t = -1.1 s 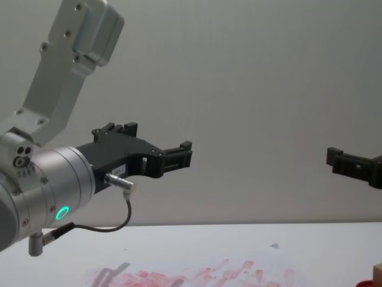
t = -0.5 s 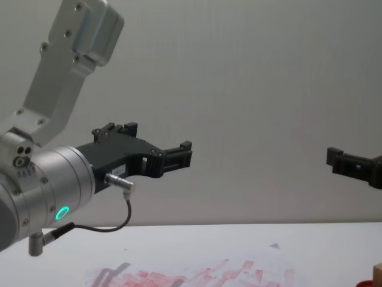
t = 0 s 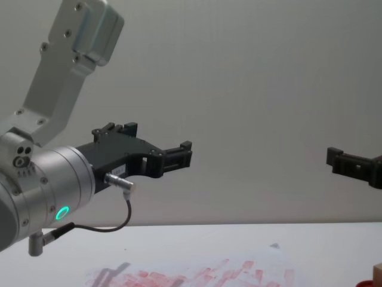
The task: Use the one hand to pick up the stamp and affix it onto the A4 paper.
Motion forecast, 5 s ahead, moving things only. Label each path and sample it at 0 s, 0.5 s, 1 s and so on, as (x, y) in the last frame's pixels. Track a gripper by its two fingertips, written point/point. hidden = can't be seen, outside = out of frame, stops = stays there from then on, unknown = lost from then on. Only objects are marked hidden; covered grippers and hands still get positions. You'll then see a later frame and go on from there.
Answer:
wooden stamp: (380, 277) (380, 277) (380, 277) (380, 277) (380, 277) (380, 277) (380, 277) (380, 277) (373, 260) (332, 227) (275, 239)
right gripper: (330, 156)/(381, 146) (356, 177)/(381, 167) (372, 207)/(381, 196) (372, 249)/(381, 236) (372, 281)/(381, 267) (373, 286)/(381, 275) (374, 286)/(381, 276) outside (368, 256)/(381, 251) (326, 225)/(346, 218) (270, 238)/(288, 229)

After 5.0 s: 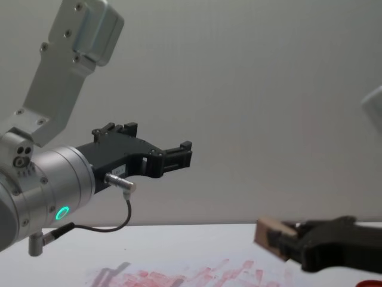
wooden stamp: (275, 239) (251, 282) (242, 286) (242, 273) (276, 232) (348, 229) hidden hidden hidden hidden (375, 275)
right gripper: (270, 238)/(288, 229) (247, 286)/(264, 279) (244, 286)/(259, 286) (239, 275)/(256, 267) (271, 231)/(289, 223) (343, 226)/(362, 220) outside outside outside outside (365, 274)/(381, 267)

